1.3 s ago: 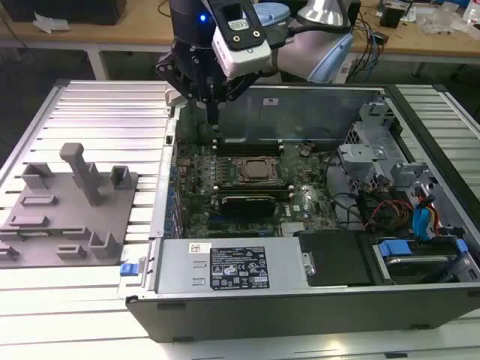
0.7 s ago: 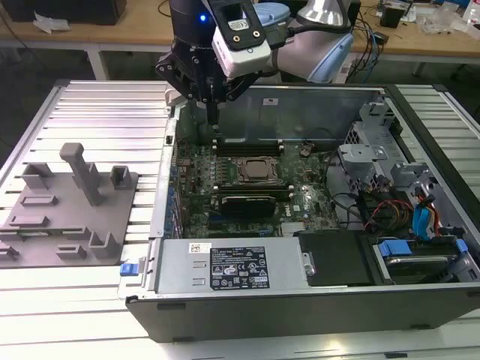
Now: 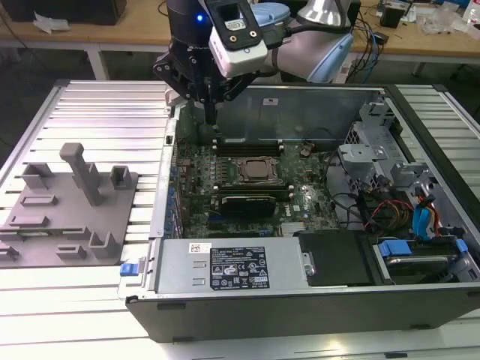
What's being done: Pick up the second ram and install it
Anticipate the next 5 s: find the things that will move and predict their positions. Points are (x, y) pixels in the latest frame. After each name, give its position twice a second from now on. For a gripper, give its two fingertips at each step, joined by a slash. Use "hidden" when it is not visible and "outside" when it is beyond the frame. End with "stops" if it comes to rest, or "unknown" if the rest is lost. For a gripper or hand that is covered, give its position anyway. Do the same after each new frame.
gripper: (209, 129)/(209, 129) (200, 129)/(200, 129) (195, 129)/(195, 129) (191, 129)/(191, 129) (183, 130)/(183, 130) (169, 131)/(169, 131) (159, 131)/(159, 131) (145, 132)/(145, 132) (128, 133)/(128, 133) (107, 135)/(107, 135) (90, 136)/(90, 136)

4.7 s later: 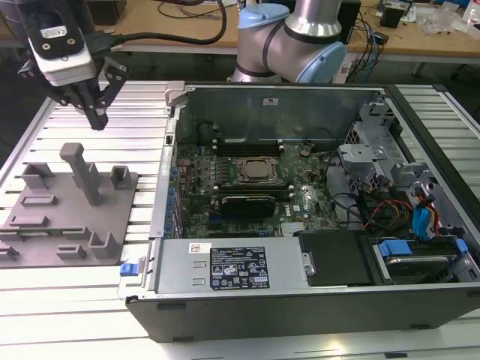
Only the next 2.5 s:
gripper: (99, 135)/(99, 135) (83, 137)/(83, 137) (68, 138)/(68, 138) (55, 142)/(55, 142) (47, 145)/(47, 145) (35, 152)/(35, 152)

